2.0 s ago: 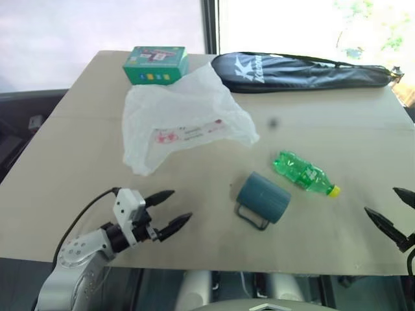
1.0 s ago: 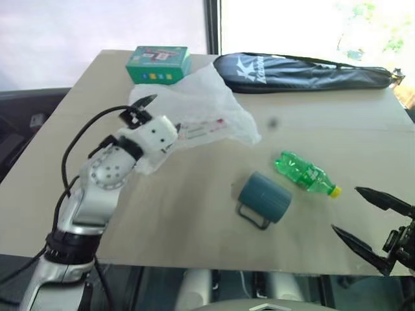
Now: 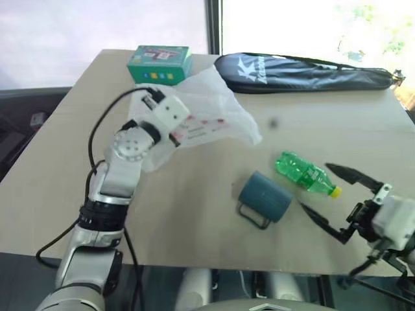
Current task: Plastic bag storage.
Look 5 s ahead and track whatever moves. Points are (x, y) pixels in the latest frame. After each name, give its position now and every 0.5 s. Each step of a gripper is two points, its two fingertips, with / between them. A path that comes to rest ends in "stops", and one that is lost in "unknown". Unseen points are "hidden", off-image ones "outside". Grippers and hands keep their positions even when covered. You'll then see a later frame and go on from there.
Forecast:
blue mug: (264, 198) (264, 198) (268, 176) (264, 172) (264, 167) (272, 161) (308, 133) (376, 100) (397, 112) (375, 132) (339, 157)
green plastic bottle: (305, 174) (305, 174) (312, 162) (335, 132) (348, 117) (356, 110) (358, 108) (356, 107) (350, 108) (337, 120) (314, 153)
left gripper: (167, 99)/(186, 121) (171, 93)/(178, 100) (170, 94)/(176, 100) (170, 93)/(176, 99) (173, 90)/(179, 95) (175, 89)/(180, 95) (178, 87)/(183, 92) (178, 86)/(183, 91) (175, 87)/(180, 92) (168, 92)/(174, 97) (171, 91)/(176, 96)
right gripper: (299, 202)/(325, 164) (272, 211)/(286, 174) (283, 194)/(293, 161) (274, 213)/(279, 175) (265, 207)/(268, 179) (263, 184)/(270, 170) (293, 157)/(298, 150) (352, 119)/(358, 110) (375, 129)/(380, 121) (357, 151)/(360, 143) (329, 180)/(332, 174)

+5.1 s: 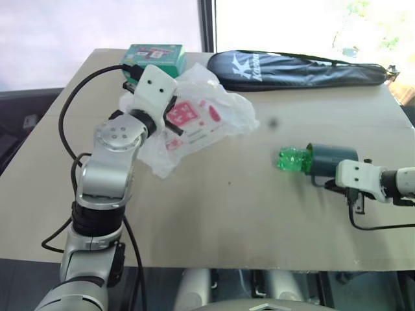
white plastic bag: (185, 116) (187, 115) (189, 115) (196, 117) (198, 122) (202, 123) (204, 124) (201, 122) (198, 119) (198, 119) (204, 120)
blue mug: (332, 161) (359, 141) (386, 115) (229, 129) (193, 115) hidden hidden hidden (178, 126) hidden hidden
green plastic bottle: (309, 160) (311, 157) (313, 157) (316, 158) (316, 158) (314, 157) (307, 159) (273, 159) (215, 116) (204, 114) (202, 118)
left gripper: (171, 91)/(176, 96) (179, 89)/(184, 94) (187, 89)/(192, 94) (197, 84)/(204, 91) (195, 91)/(200, 96) (195, 94)/(200, 98) (196, 93)/(202, 97) (195, 91)/(201, 93) (191, 98)/(197, 101) (187, 94)/(193, 98) (196, 89)/(202, 95)
right gripper: (324, 186)/(326, 180) (345, 170)/(349, 164) (366, 149)/(370, 143) (214, 151)/(218, 145) (185, 133)/(196, 107) (250, 152)/(257, 128) (289, 168)/(295, 148) (254, 166)/(263, 141) (199, 117)/(210, 96) (214, 150)/(227, 117) (224, 145)/(240, 110)

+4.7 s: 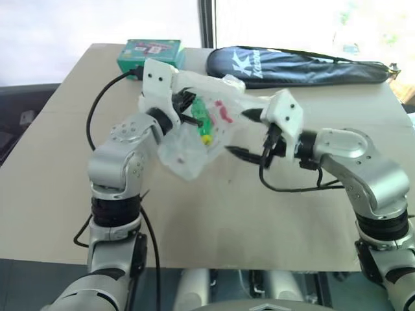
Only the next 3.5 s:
white plastic bag: (200, 117) (207, 122) (208, 126) (207, 128) (210, 125) (215, 106) (226, 69) (242, 109)
blue mug: hidden hidden (174, 131) (175, 131) (176, 130) (180, 120) (199, 102) (213, 126)
green plastic bottle: (200, 117) (204, 118) (201, 119) (199, 120) (200, 120) (208, 116) (232, 105) (252, 123)
left gripper: (191, 90)/(196, 95) (199, 88)/(206, 95) (189, 92)/(201, 99) (175, 145)/(191, 158) (188, 163)/(198, 174) (180, 96)/(184, 97) (116, 0)/(121, 0) (155, 91)/(158, 92)
right gripper: (224, 147)/(241, 113) (224, 144)/(240, 109) (246, 149)/(265, 124) (274, 145)/(285, 136) (283, 132)/(286, 129) (285, 88)/(288, 86) (326, 8)/(329, 7) (331, 80)/(334, 79)

